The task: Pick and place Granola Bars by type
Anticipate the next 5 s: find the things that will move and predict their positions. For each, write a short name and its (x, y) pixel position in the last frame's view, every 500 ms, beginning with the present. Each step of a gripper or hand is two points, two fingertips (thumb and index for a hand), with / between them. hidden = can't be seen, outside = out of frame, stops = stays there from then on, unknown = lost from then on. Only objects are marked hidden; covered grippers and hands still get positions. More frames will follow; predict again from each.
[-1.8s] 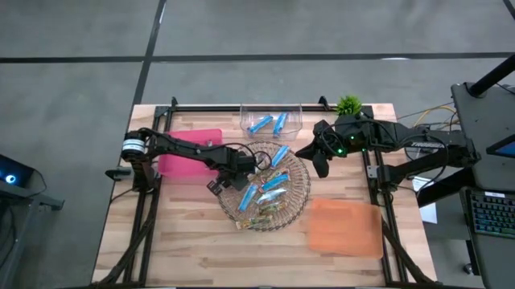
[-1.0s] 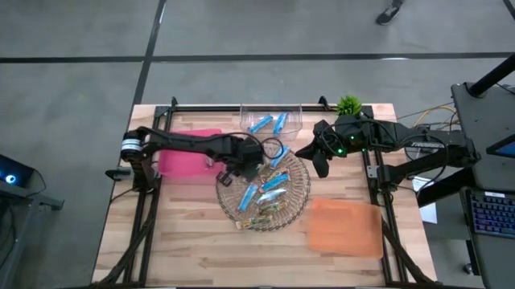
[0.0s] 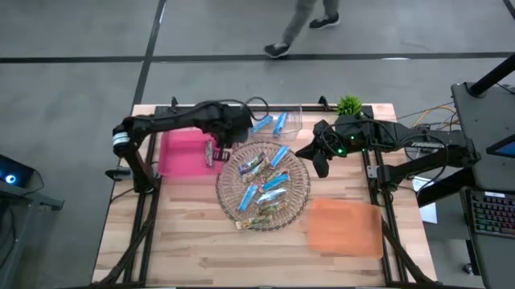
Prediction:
green and silver granola bar: hidden (199, 131) (196, 137) (192, 149) (193, 155) (197, 155) (200, 155) (200, 155) (200, 155) (200, 155) hidden
robot's left gripper: (228, 138)/(228, 141) (215, 126)/(217, 129) (202, 130)/(205, 131) (195, 142)/(198, 142) (194, 149)/(197, 148) (195, 148)/(201, 146) (197, 149)/(201, 148) (209, 140)/(209, 140) (228, 134)/(228, 134) (238, 156)/(238, 156) (240, 160)/(240, 160)

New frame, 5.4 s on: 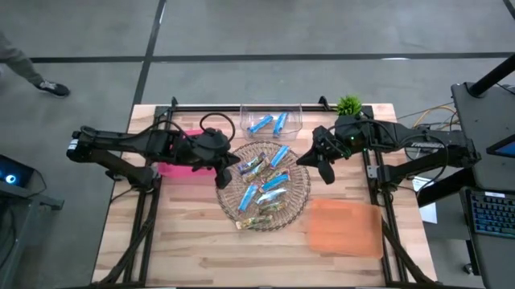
hand on the left: outside outside outside outside (13, 70)/(16, 77) (8, 63)/(10, 69) (8, 47)/(9, 53) (10, 37)/(13, 43) (10, 37)/(12, 43) (12, 36)/(14, 43) (14, 37)/(17, 43)
robot's left gripper: (240, 159)/(240, 159) (239, 159)/(239, 159) (239, 159)/(239, 159) (239, 159)/(239, 159) (231, 154)/(231, 154) (220, 151)/(220, 151) stops
robot's right gripper: (297, 163)/(297, 163) (293, 161)/(293, 161) (292, 171)/(292, 171) (291, 189)/(291, 189) (287, 200)/(287, 197) (282, 206)/(279, 199) stops

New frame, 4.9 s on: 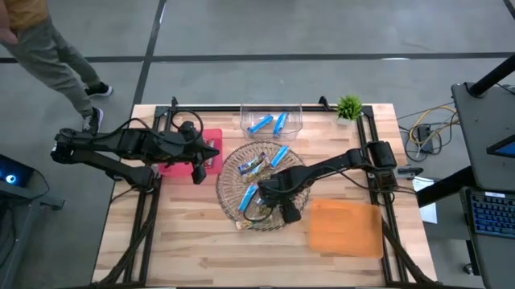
green and gold granola bar: (273, 208) (273, 208) (273, 207) (273, 205) (278, 202) (288, 201) (305, 208) (313, 217) (321, 219) (324, 220) (319, 225)
hand on the left: (14, 37)/(17, 43) (13, 38)/(15, 43) (12, 38)/(15, 44) (10, 38)/(12, 44) (9, 38)/(12, 45) (10, 38)/(13, 44) (12, 37)/(14, 44) (19, 28)/(22, 35) (44, 14)/(43, 22) (90, 29)/(89, 38) outside
robot's right gripper: (282, 209)/(279, 202) (282, 210)/(280, 202) (282, 208)/(280, 204) (282, 208)/(281, 204) (286, 204)/(285, 201) (301, 206)/(301, 203) (315, 221)/(315, 218) (325, 234)/(326, 231) (325, 230)/(328, 228) (329, 229)/(332, 229) (319, 235)/(323, 235)

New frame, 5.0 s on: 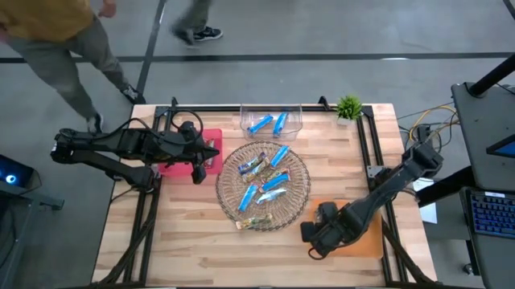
hand on the left: outside outside outside outside (6, 65)/(8, 71) (7, 65)/(10, 71) (9, 64)/(11, 70) (10, 64)/(13, 70) (18, 60)/(21, 67) (41, 54)/(43, 62) (100, 47)/(101, 56)
robot's left gripper: (219, 152)/(219, 152) (219, 152)/(219, 152) (219, 152)/(219, 152) (219, 152)/(219, 152) (219, 152)/(219, 152) (219, 152)/(219, 152) (219, 152)/(219, 152) (219, 151)/(220, 151) (220, 148)/(222, 155) (226, 150)/(230, 161) (238, 164)/(241, 175)
robot's right gripper: (319, 235)/(323, 235) (318, 237)/(321, 237) (322, 237)/(325, 237) (322, 236)/(326, 236) (318, 235)/(327, 234) (314, 231)/(317, 231) (297, 216)/(297, 216) (288, 198)/(288, 198) (290, 188)/(290, 188) (290, 184)/(290, 184) (290, 183)/(290, 183)

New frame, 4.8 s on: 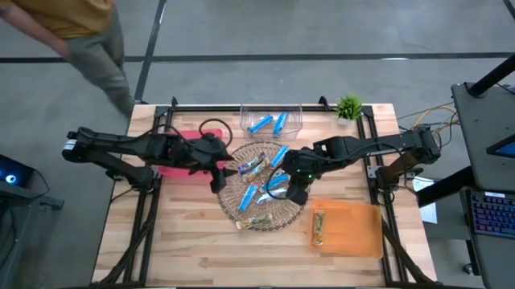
hand on the left: (68, 50)/(70, 58) (146, 43)/(147, 52) (204, 42)/(199, 51) (271, 20)/(267, 29) outside outside outside outside outside outside outside
robot's left gripper: (235, 160)/(238, 171) (235, 166)/(241, 176) (235, 173)/(243, 182) (240, 179)/(249, 186) (240, 192)/(250, 198) (241, 194)/(251, 200) (244, 197)/(253, 203) (243, 198)/(252, 204) (244, 199)/(251, 203) stops
robot's right gripper: (290, 183)/(290, 183) (292, 183)/(292, 183) (302, 177)/(302, 177) (318, 172)/(318, 172) stops

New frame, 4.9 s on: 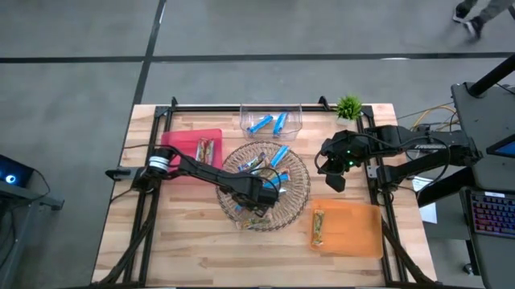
blue granola bar: (245, 198) (242, 188) (240, 181) hidden hidden hidden (192, 149) (191, 151) stops
robot's left gripper: (245, 201)/(248, 203) (241, 193)/(244, 196) (235, 168)/(239, 170) (213, 141)/(217, 143) (199, 139)/(204, 140) (196, 145)/(200, 146) (190, 147)/(195, 148) (191, 150)/(195, 150) stops

